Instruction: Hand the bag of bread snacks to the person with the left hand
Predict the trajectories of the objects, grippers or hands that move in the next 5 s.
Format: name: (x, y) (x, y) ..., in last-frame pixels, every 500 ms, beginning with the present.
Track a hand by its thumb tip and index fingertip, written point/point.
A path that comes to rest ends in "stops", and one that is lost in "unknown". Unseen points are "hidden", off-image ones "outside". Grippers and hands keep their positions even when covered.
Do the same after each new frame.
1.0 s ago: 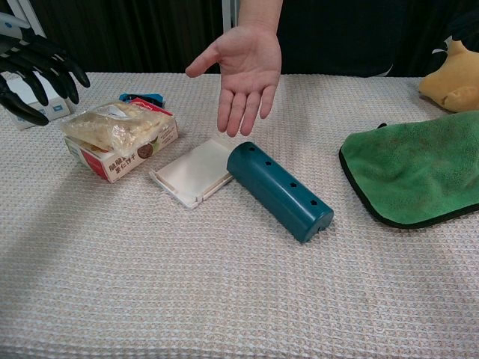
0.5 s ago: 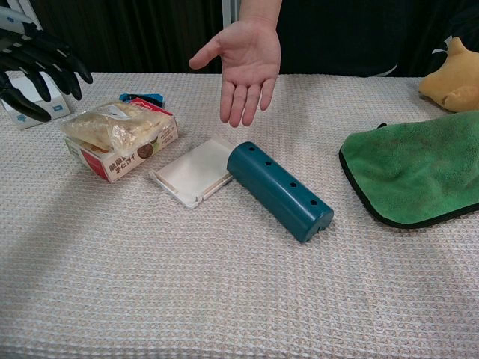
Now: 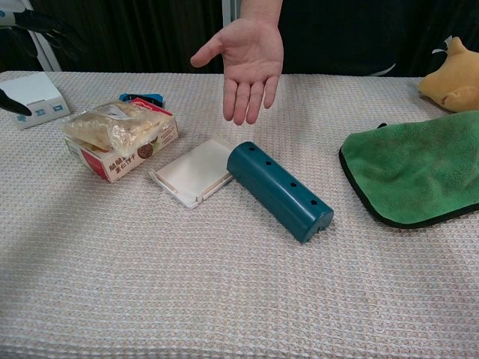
clear bag of bread snacks: (116, 127) (116, 127) (116, 128) (113, 121) (101, 78) (142, 40) (205, 36) (224, 41) (224, 37) (242, 55) (241, 58)
red and white cookie box: (121, 140) (121, 140) (122, 139) (126, 136) (129, 132) stops
black and silver robot hand: (30, 114)/(85, 49) (64, 165)/(122, 91) (91, 156)/(137, 93) (99, 149)/(128, 105) (103, 108)/(118, 63) (152, 71)/(162, 23) (211, 67)/(224, 19) (225, 72)/(240, 21) (226, 60)/(237, 5) (239, 49)/(252, 0) outside
human hand: (192, 63)/(228, 119) (198, 64)/(234, 120) (199, 66)/(232, 120) (196, 68)/(229, 122) (193, 69)/(225, 122) (189, 69)/(219, 121) (186, 66)/(210, 114) (186, 56)/(201, 97) (186, 50)/(200, 84) (188, 67)/(214, 97) (188, 69)/(213, 101)

